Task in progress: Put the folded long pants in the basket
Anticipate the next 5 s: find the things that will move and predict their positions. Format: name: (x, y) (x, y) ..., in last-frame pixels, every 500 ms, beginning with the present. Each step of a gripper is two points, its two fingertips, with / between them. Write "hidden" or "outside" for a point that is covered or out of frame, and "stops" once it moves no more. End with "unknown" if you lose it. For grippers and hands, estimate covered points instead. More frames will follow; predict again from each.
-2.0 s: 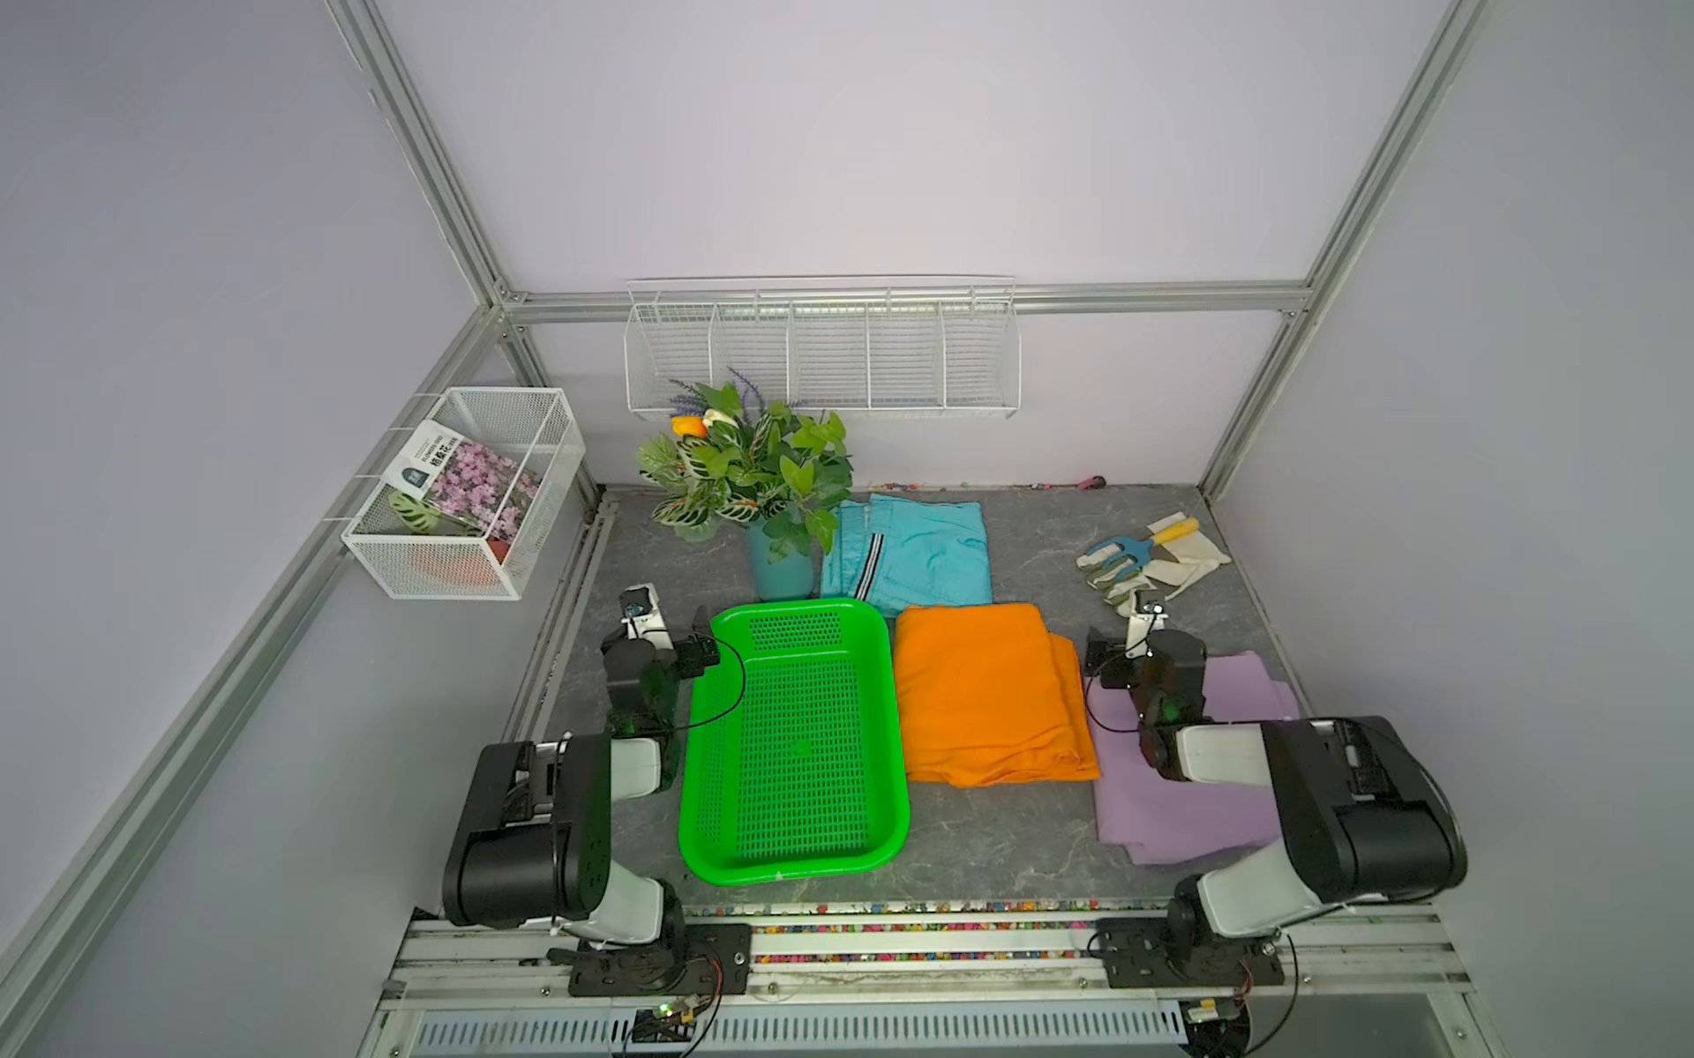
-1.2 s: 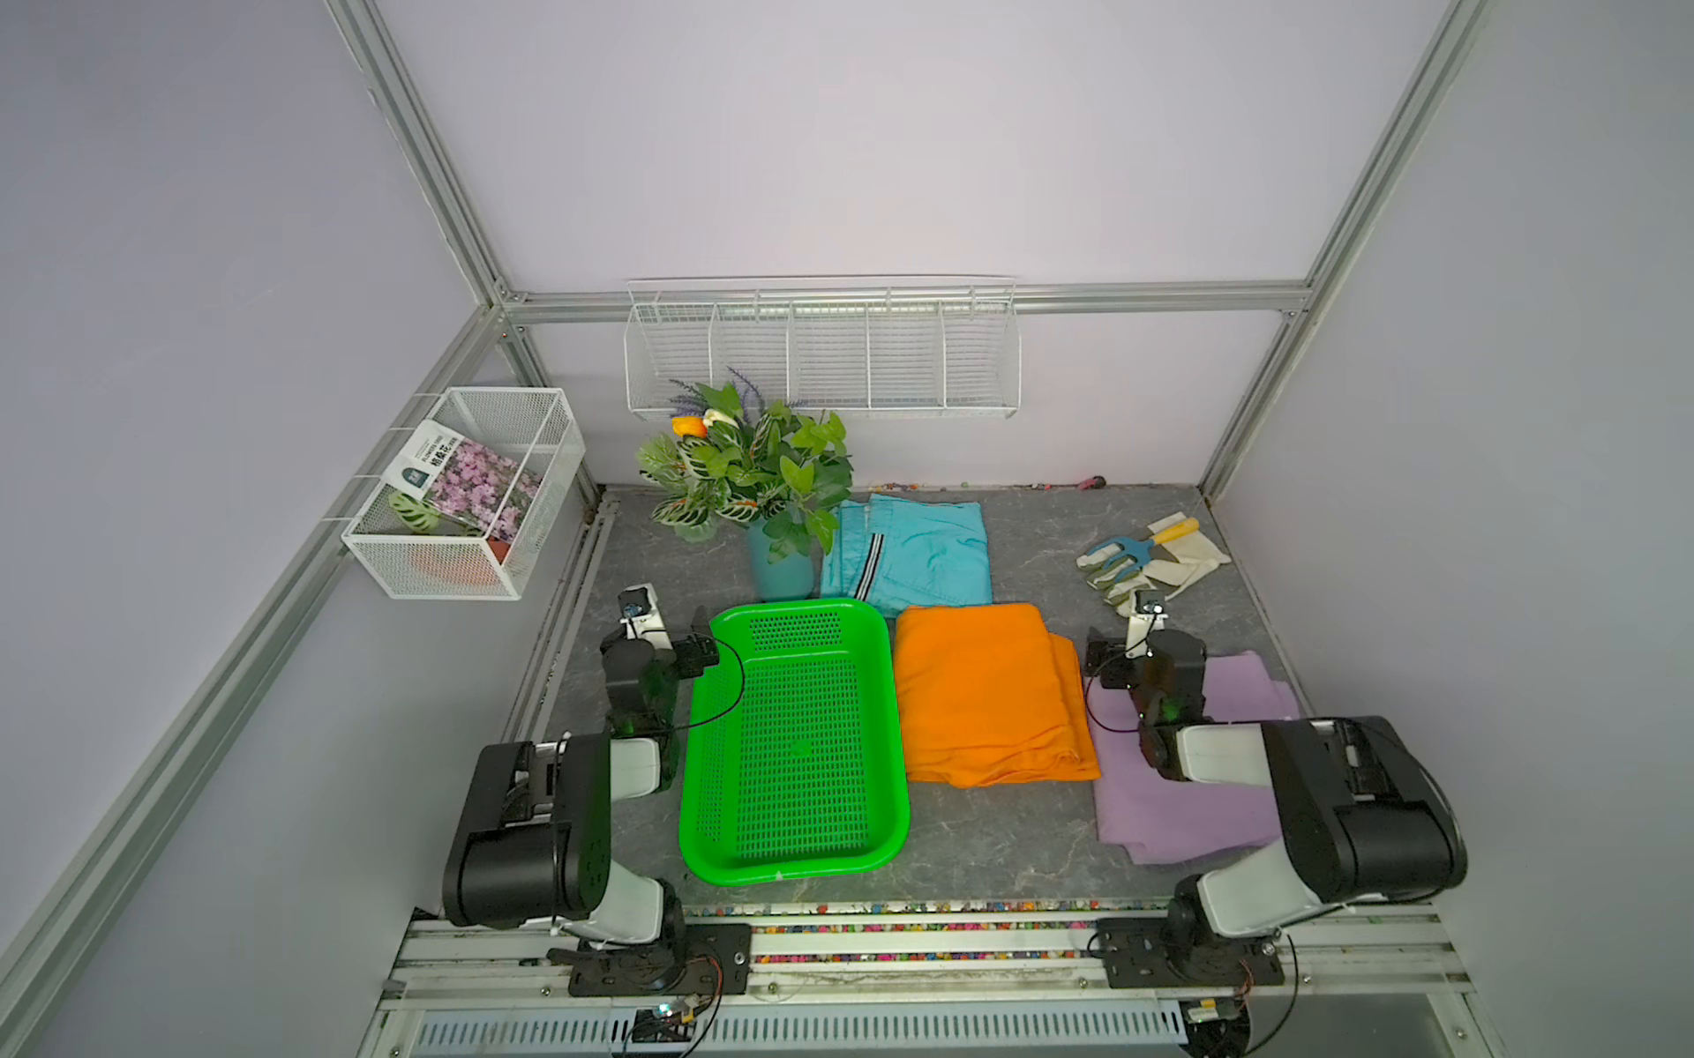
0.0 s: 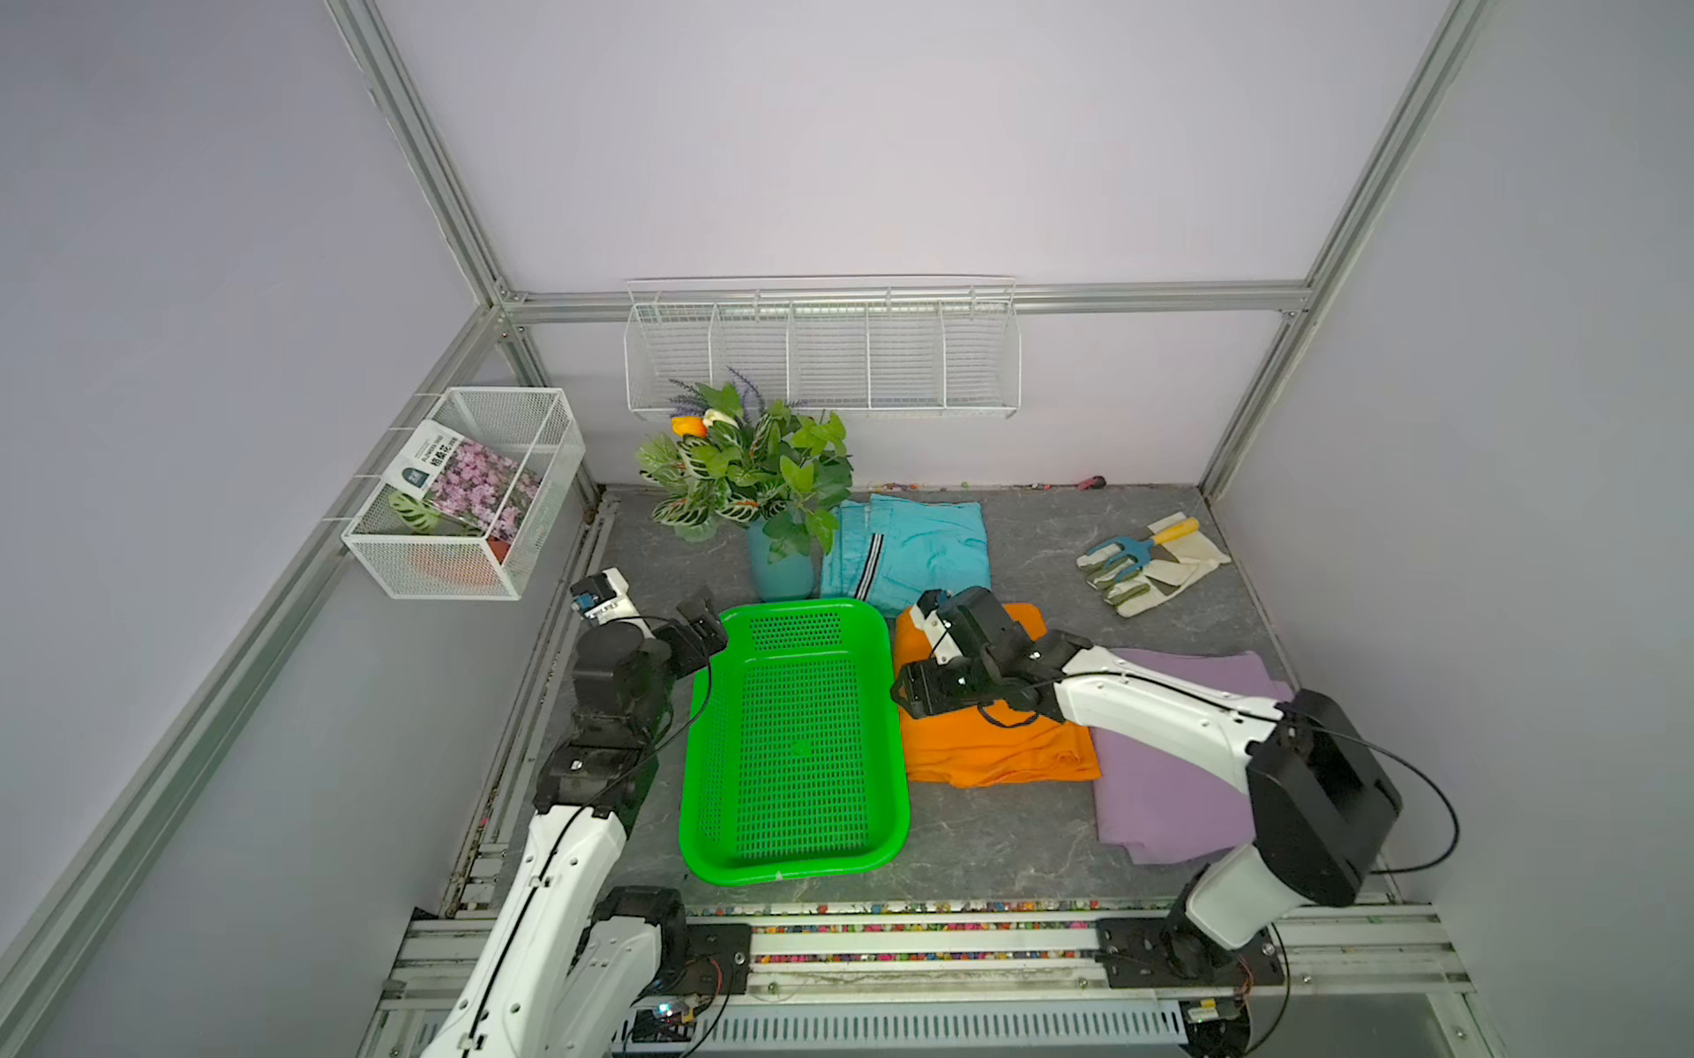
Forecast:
green plastic basket: (794, 741) (788, 738) (777, 733) (765, 738) (773, 727) (771, 723) (762, 726) stops
robot's left gripper: (646, 625)/(706, 593) (637, 652)/(695, 613) (641, 653)/(698, 614) (669, 632)/(722, 598) (809, 591)/(864, 577) (898, 624)/(950, 612) (894, 640)/(946, 627) (884, 672)/(934, 664) (908, 677)/(943, 669) (896, 685)/(937, 679) (930, 685)/(931, 685)
robot's right gripper: (892, 693)/(931, 685) (861, 675)/(880, 672) (822, 639)/(833, 637) (797, 650)/(816, 646) (926, 580)/(955, 583) (1028, 657)/(1065, 664) (1049, 670)/(1097, 683) stops

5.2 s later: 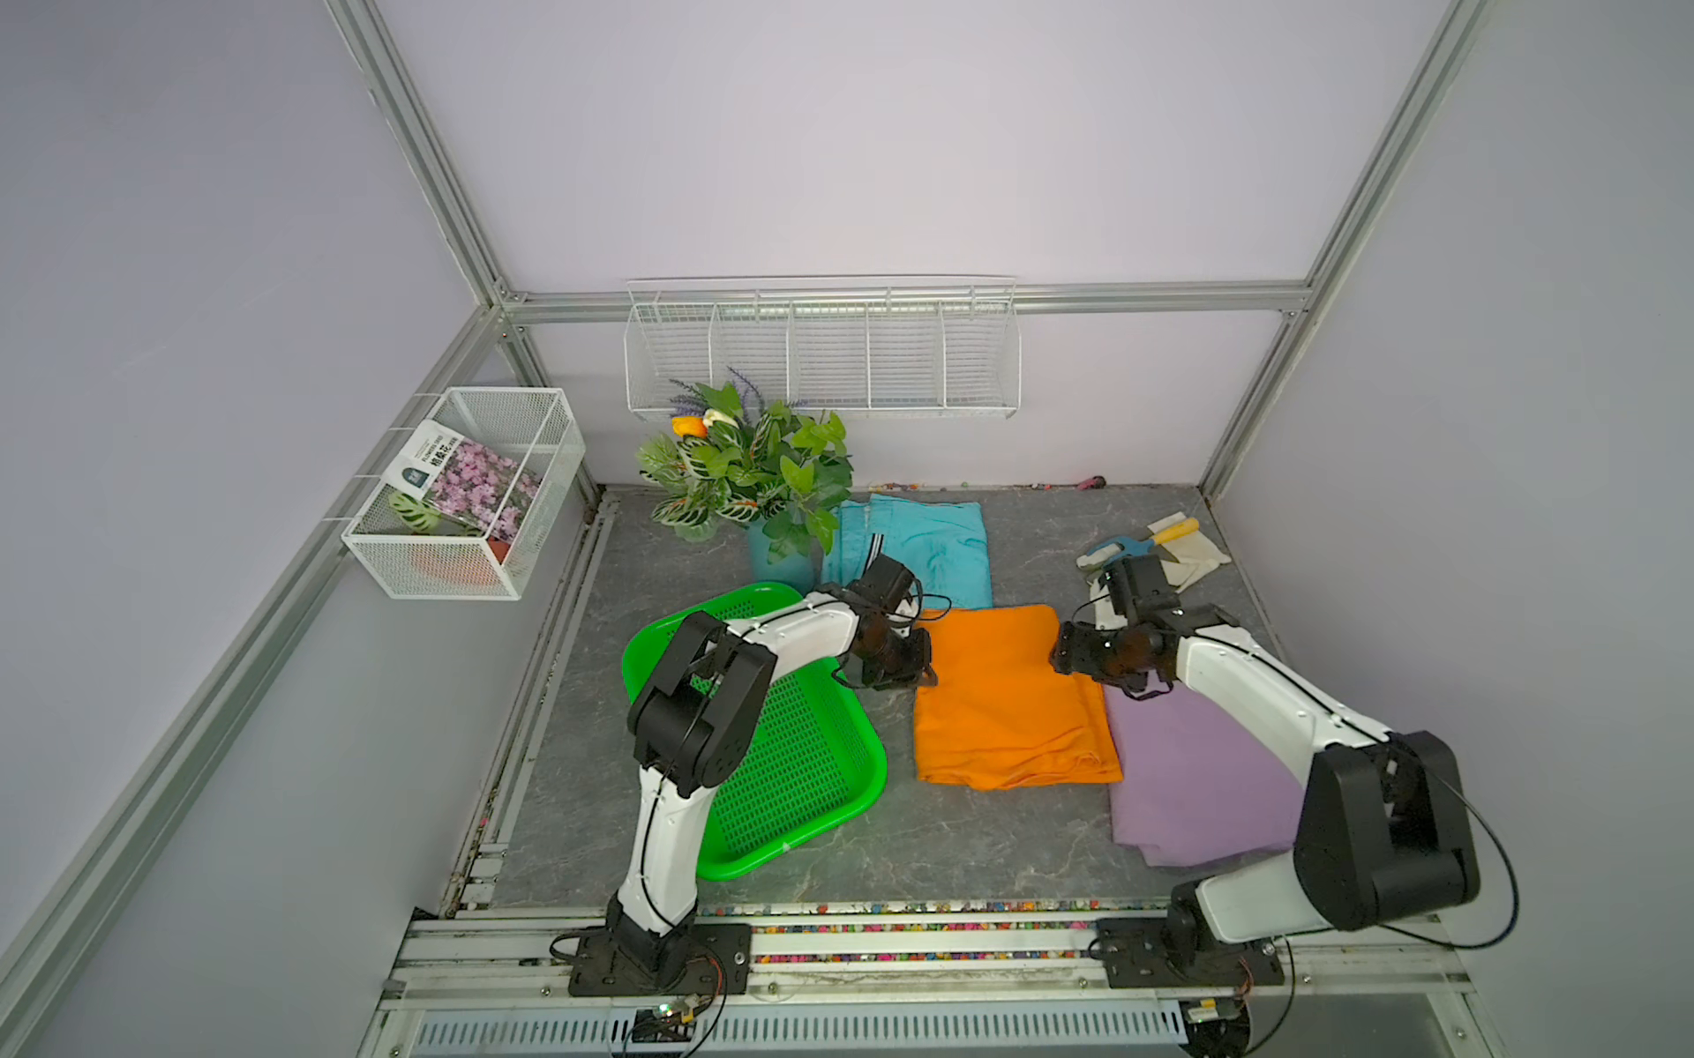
folded orange pants: (1011, 698) (977, 696) (977, 696) (981, 696) (989, 689) (970, 670) (875, 659) (800, 681) (775, 702) (760, 714) (760, 716)
robot's left gripper: (928, 685)/(932, 684) (897, 681)/(902, 679) (900, 681)/(905, 679) (903, 680)/(909, 678) (935, 666)/(940, 664) (933, 632)/(939, 630) (805, 643)/(811, 639) (722, 675)/(728, 670) (702, 694)/(708, 689) (688, 708)/(694, 703) (674, 718)/(707, 689)
robot's right gripper: (1051, 658)/(1099, 671) (1026, 677)/(1079, 692) (1009, 672)/(1053, 688) (1023, 675)/(1028, 677) (1023, 656)/(1032, 659) (991, 621)/(1000, 622) (878, 613)/(887, 612) (795, 638)/(804, 636) (783, 650)/(792, 649) (774, 672)/(784, 670) (774, 678)/(800, 671)

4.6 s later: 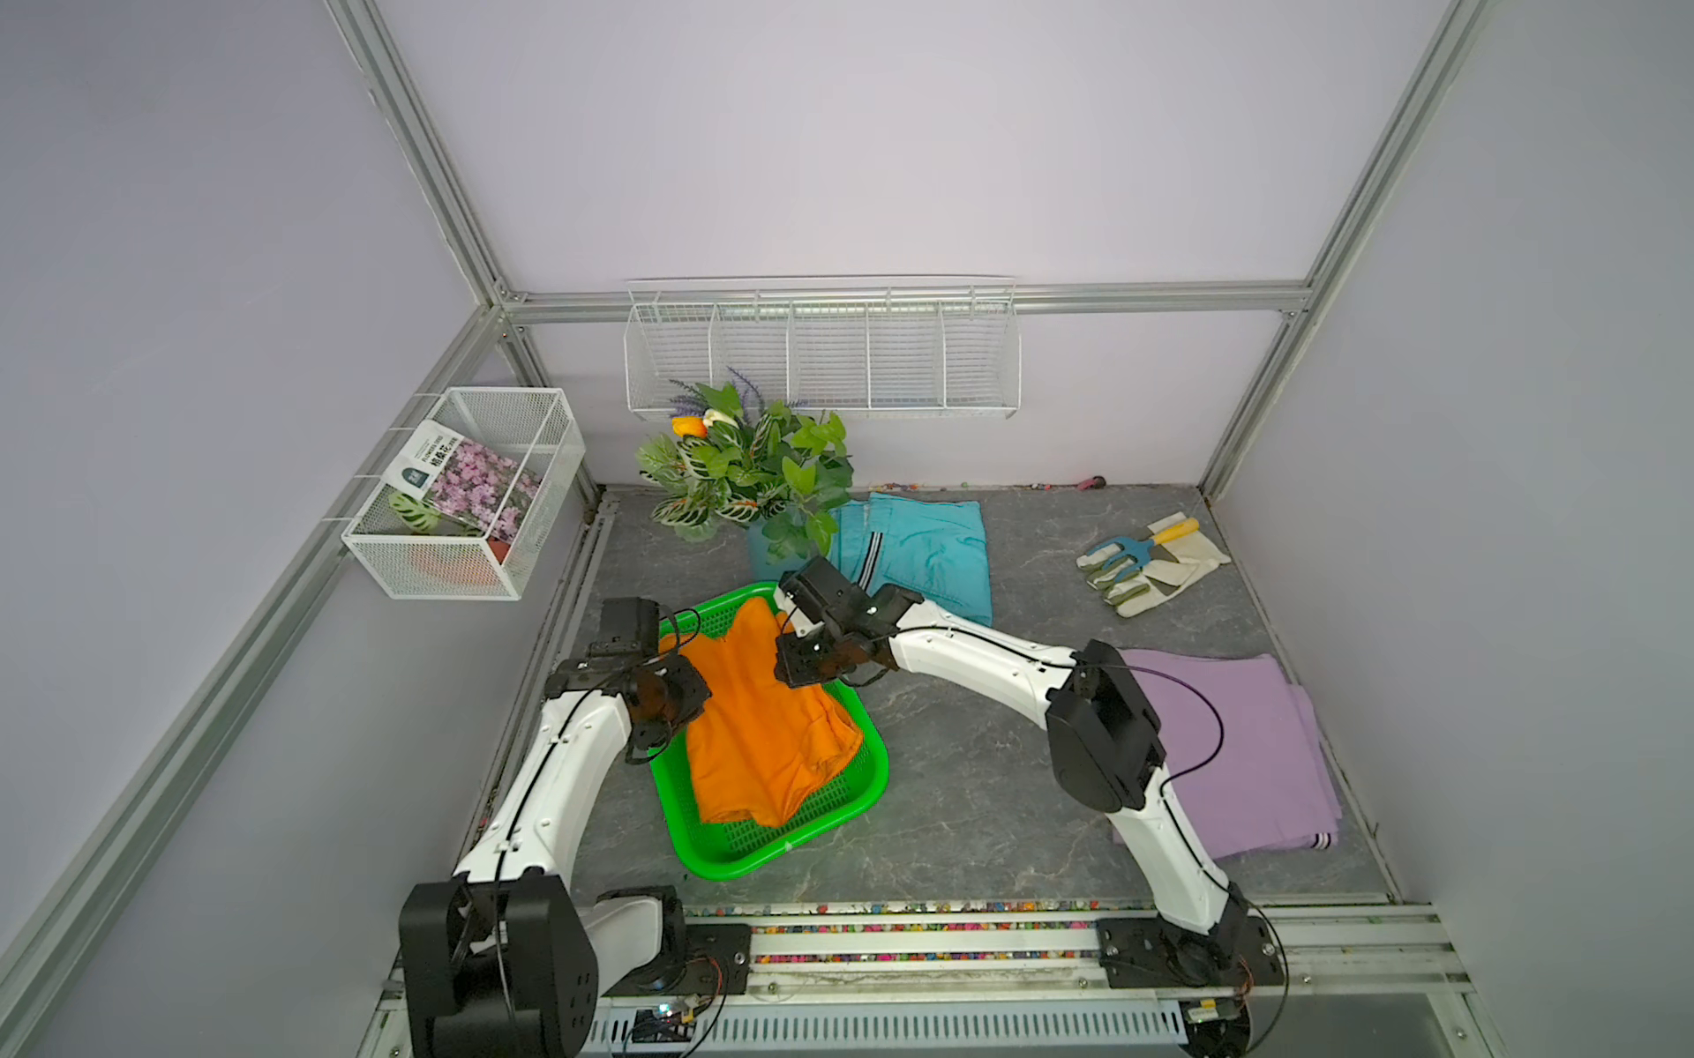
folded turquoise pants: (908, 555) (908, 555) (908, 555) (908, 555) (908, 555) (908, 555) (913, 563) (957, 608) (980, 627) stops
robot's left gripper: (690, 710)/(696, 705) (664, 706)/(706, 669) (675, 646)/(718, 611) (793, 634)/(834, 608) (831, 630)/(870, 606) (832, 628)/(870, 604) (831, 631)/(870, 606) (853, 614)/(892, 593) (888, 600)/(929, 583) (884, 627)/(926, 612) (888, 636)/(929, 622)
robot's right gripper: (778, 673)/(787, 671) (772, 676)/(804, 668) (783, 630)/(827, 623) (921, 604)/(963, 611) (969, 597)/(1004, 609) (961, 590)/(990, 602) (964, 598)/(968, 599) (1026, 653)/(1031, 655) (1053, 671)/(1067, 674) (1045, 650)/(1072, 656) (1043, 646)/(1070, 653)

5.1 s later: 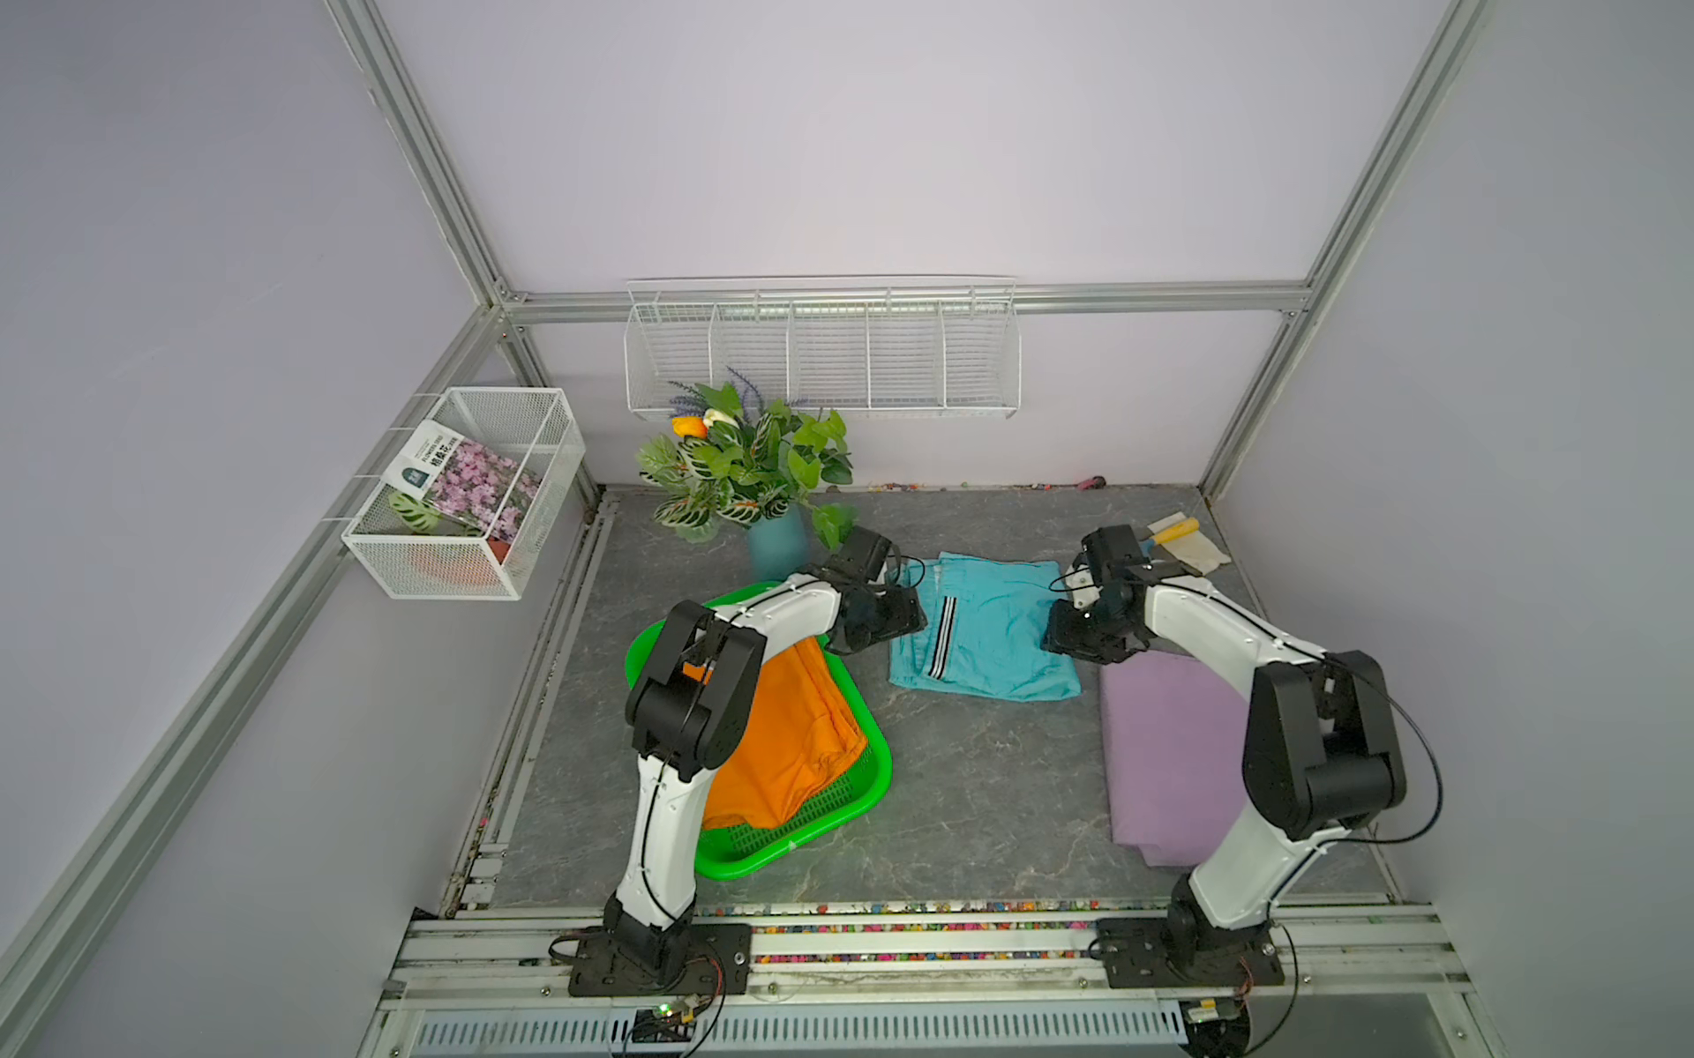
folded turquoise pants: (985, 630) (985, 630) (985, 630) (985, 630) (985, 630) (985, 630) (987, 620) (926, 628) (812, 657) (759, 668) (747, 678)
robot's left gripper: (886, 636)/(927, 623) (908, 635)/(944, 621) (925, 633)/(929, 632) (924, 634)/(928, 632) (924, 634)/(928, 633) (925, 633)/(930, 632) (947, 606)/(952, 605) (889, 628)/(894, 627) (783, 668)/(789, 666) (705, 704)/(711, 700) (690, 700)/(695, 696)
robot's right gripper: (1042, 646)/(1069, 652) (1037, 648)/(1063, 655) (1038, 635)/(1074, 648) (1033, 640)/(1069, 653) (1026, 630)/(1062, 644) (1034, 639)/(1037, 640) (1021, 621)/(1025, 622) (966, 627)/(971, 627) (837, 633)/(841, 632) (793, 654)/(797, 652) (773, 654)/(777, 652)

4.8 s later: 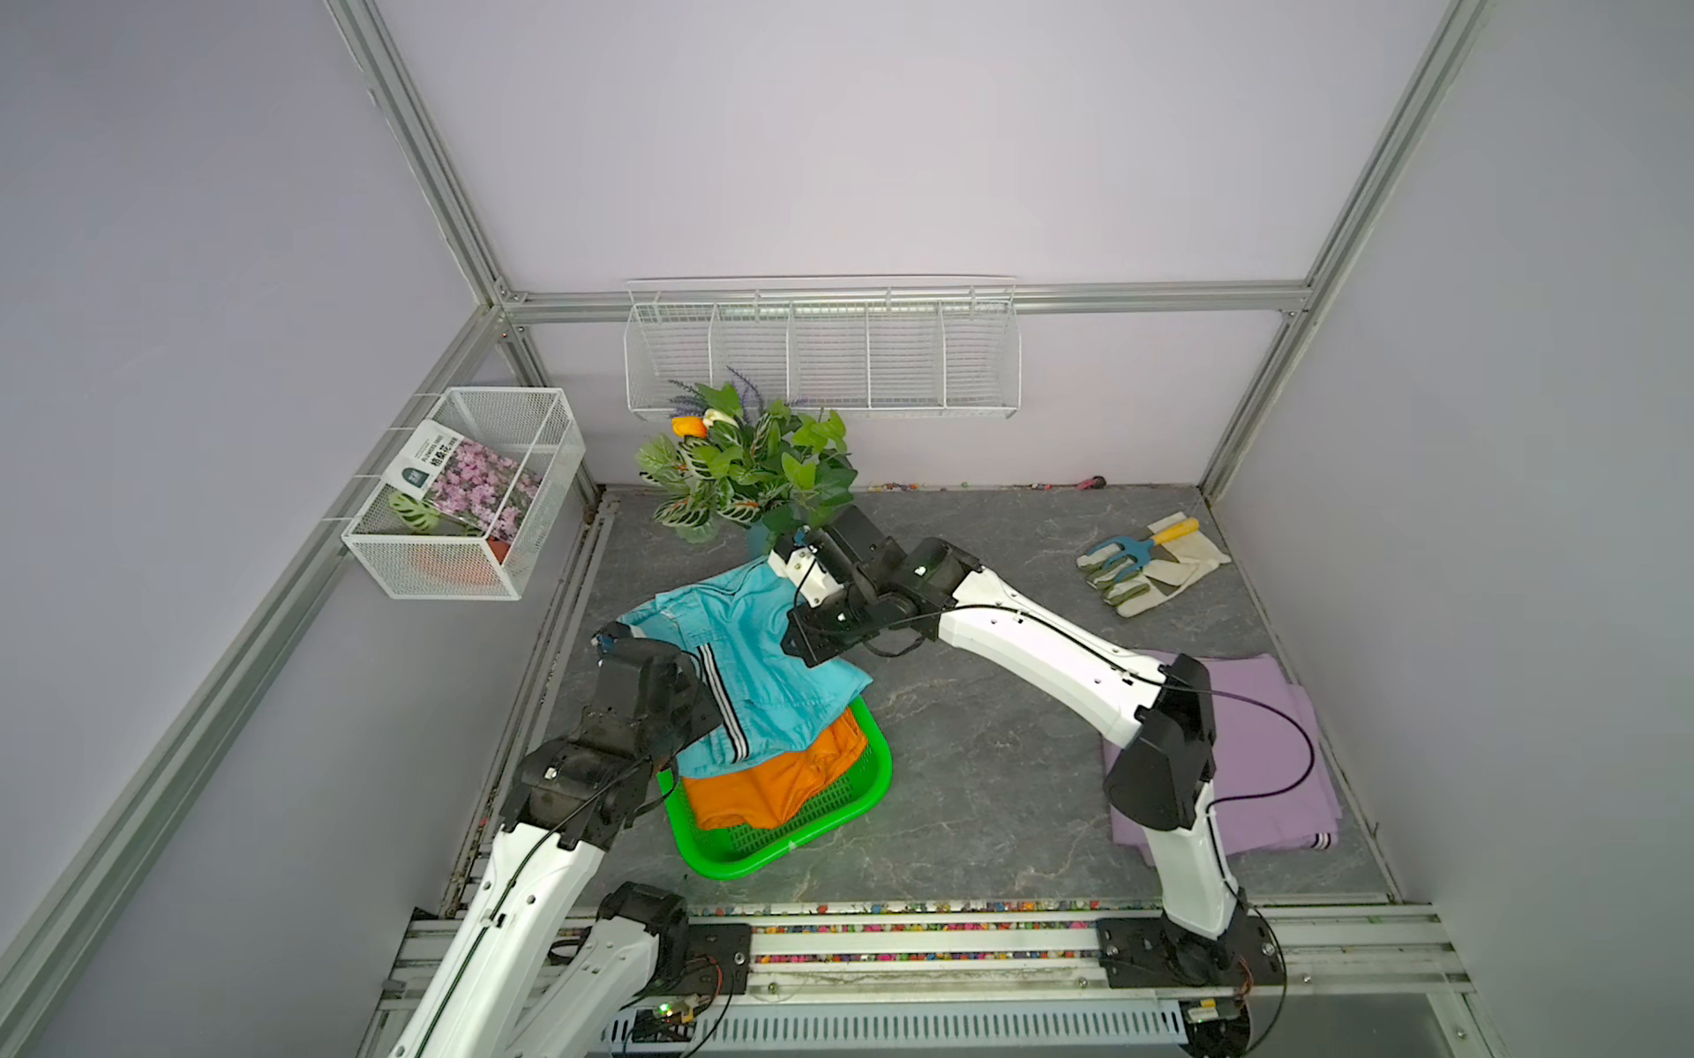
folded turquoise pants: (744, 669) (754, 697) stops
folded purple pants: (1215, 756) (1215, 756) (1215, 756) (1215, 756) (1215, 756) (1215, 756) (1215, 756) (1198, 747) (1116, 720) (1052, 702) (1048, 701)
robot's left gripper: (693, 697)/(699, 693) (717, 736)/(723, 733) (730, 746)/(735, 742) (711, 716)/(725, 708) (693, 692)/(731, 671) (784, 619)/(820, 608) (952, 624)/(984, 623) (950, 629)/(982, 628) (948, 631)/(980, 630) (938, 633)/(969, 630) (965, 658)/(993, 650)
robot's right gripper: (785, 648)/(790, 646) (785, 693)/(789, 690) (799, 701)/(804, 700) (798, 679)/(811, 675) (799, 662)/(824, 653) (930, 623)/(972, 617) (1107, 700)/(1159, 715) (1096, 703)/(1144, 729) (1007, 666)/(1050, 684) (956, 649)/(999, 663) (1107, 656)/(1151, 692)

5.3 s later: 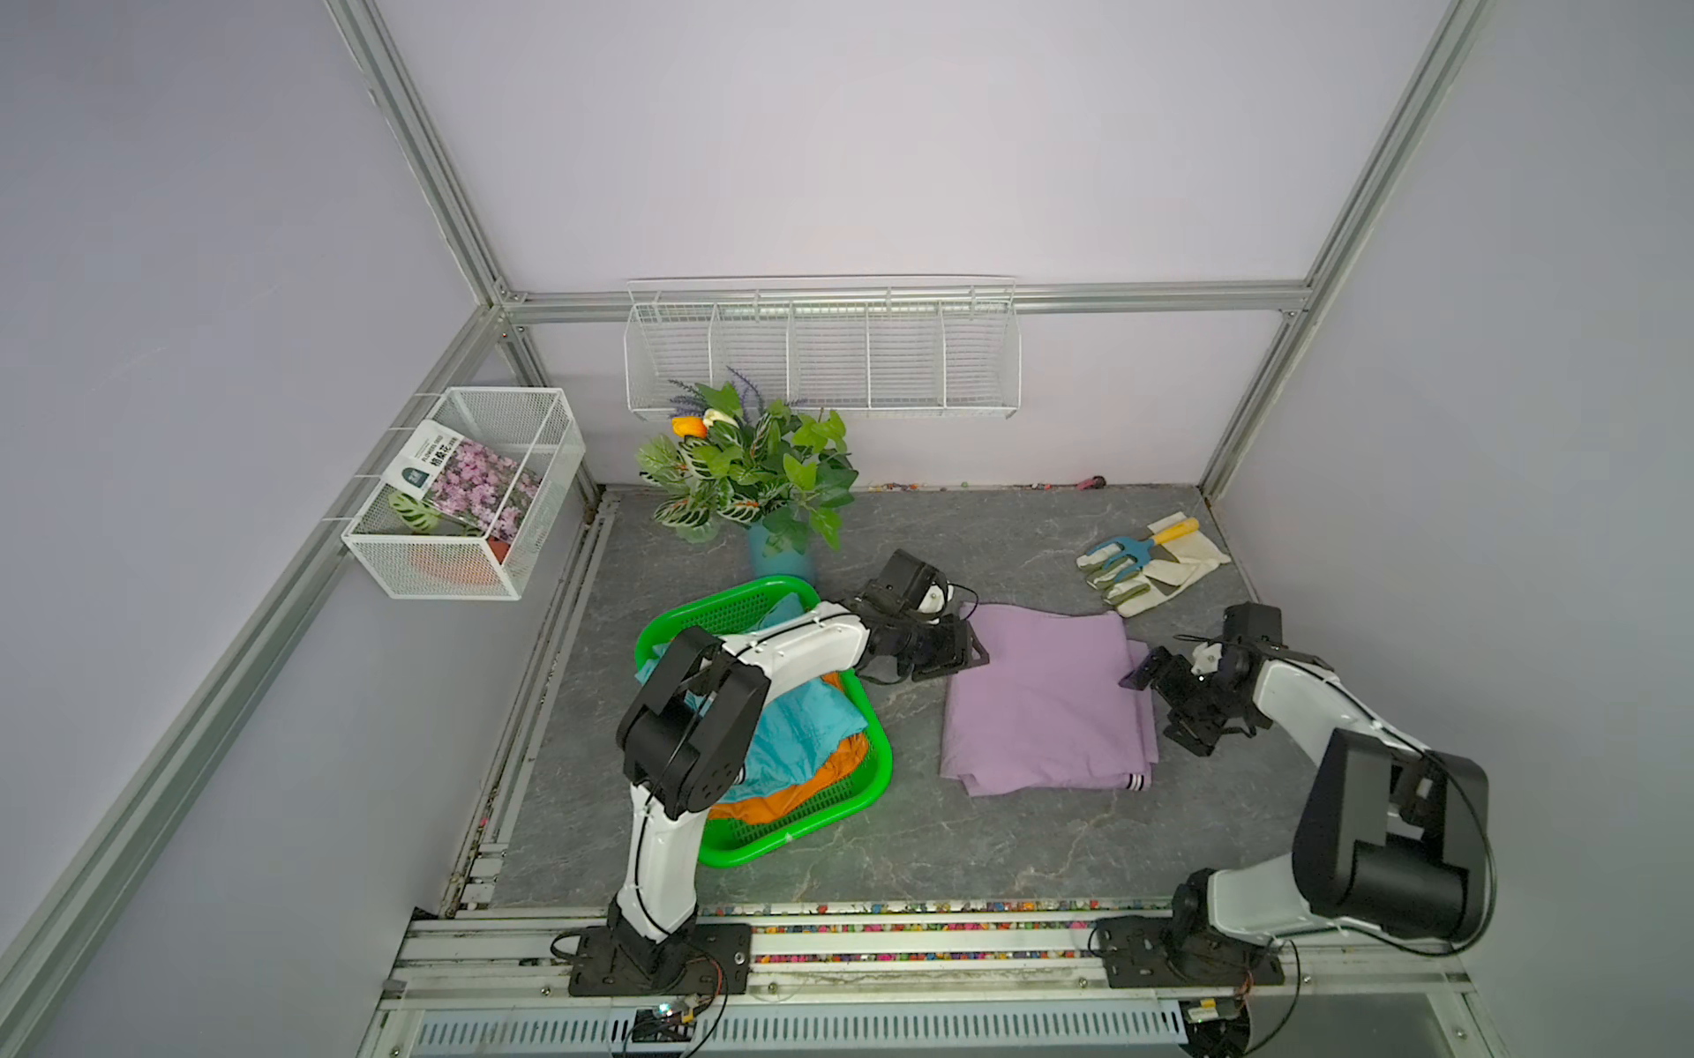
folded purple pants: (1048, 701) (1043, 701) (1042, 697) (1035, 692) (1030, 688) (1011, 669) (948, 650) (851, 651) (781, 676) (762, 704) (760, 714)
robot's left gripper: (959, 670)/(989, 661) (946, 689)/(977, 680) (949, 689)/(978, 680) (969, 682)/(972, 682) (973, 671)/(976, 671) (982, 635)/(985, 635) (906, 623)/(909, 622) (795, 644)/(798, 643) (705, 665)/(708, 663) (699, 687)/(702, 684) (682, 729)/(710, 705)
robot's right gripper: (1122, 684)/(1164, 731) (1093, 680)/(1133, 722) (1089, 675)/(1123, 710) (1093, 689)/(1096, 692) (1089, 682)/(1094, 686) (1059, 645)/(1064, 649) (982, 618)/(987, 620) (885, 616)/(891, 616) (792, 631)/(797, 630) (803, 661)/(809, 661) (801, 674)/(823, 672)

